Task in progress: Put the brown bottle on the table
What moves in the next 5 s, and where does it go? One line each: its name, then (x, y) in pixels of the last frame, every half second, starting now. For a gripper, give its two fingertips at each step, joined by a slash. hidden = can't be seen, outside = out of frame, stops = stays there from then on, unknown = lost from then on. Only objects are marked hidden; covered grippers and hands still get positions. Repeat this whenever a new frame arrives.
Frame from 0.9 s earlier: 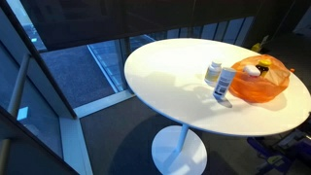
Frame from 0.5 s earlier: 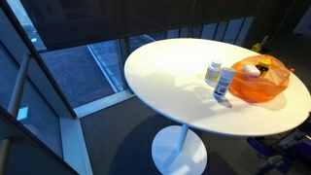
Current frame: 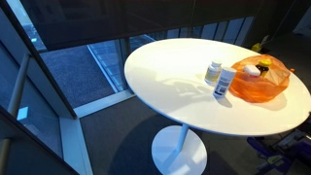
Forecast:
gripper: outside outside outside outside (308, 2)/(279, 3) (307, 6)/(278, 7) (299, 15)/(272, 16) (286, 38)/(262, 37) (282, 51)/(259, 50) (280, 61)/(257, 60) (273, 67)/(259, 66)

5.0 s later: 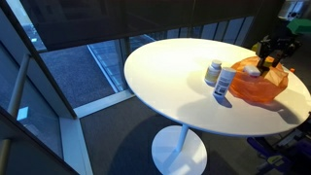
brown bottle with yellow cap: (262, 71) (261, 63) (252, 50) (242, 37) (233, 45) (225, 54) (223, 60) (224, 62) stops
gripper: (273, 67)/(259, 66) (272, 58)/(261, 57) (270, 38)/(259, 38) (254, 29)/(242, 28) (237, 37)/(227, 36) (233, 47)/(223, 47) (231, 52)/(222, 53) (232, 53)/(223, 53) (234, 54)/(222, 55) (240, 49)/(221, 49) (256, 34)/(237, 37)

